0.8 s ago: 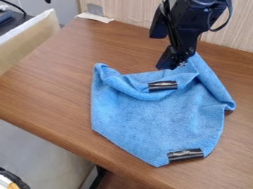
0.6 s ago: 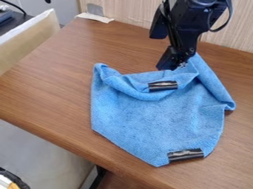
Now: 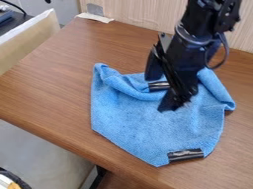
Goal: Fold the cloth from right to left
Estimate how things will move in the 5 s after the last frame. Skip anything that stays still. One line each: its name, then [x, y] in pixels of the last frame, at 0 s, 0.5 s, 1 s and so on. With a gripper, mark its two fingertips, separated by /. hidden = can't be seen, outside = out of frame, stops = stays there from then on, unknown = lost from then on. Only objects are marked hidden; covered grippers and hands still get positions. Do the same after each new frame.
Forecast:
blue cloth with black tape: [162, 108] [162, 108] [162, 109] [163, 109] [163, 109] [166, 99] [169, 89] [168, 85] [166, 86] [163, 86] [162, 88]
black robot gripper: [152, 79]/[165, 110] [168, 114]/[182, 148] [170, 128]/[181, 151] [172, 142]/[180, 155] [175, 155]/[178, 159] [177, 119]/[180, 122] [180, 83]/[183, 85] [175, 72]/[178, 73] [165, 76]/[169, 79] [157, 77]/[162, 81] [154, 59]/[164, 70]

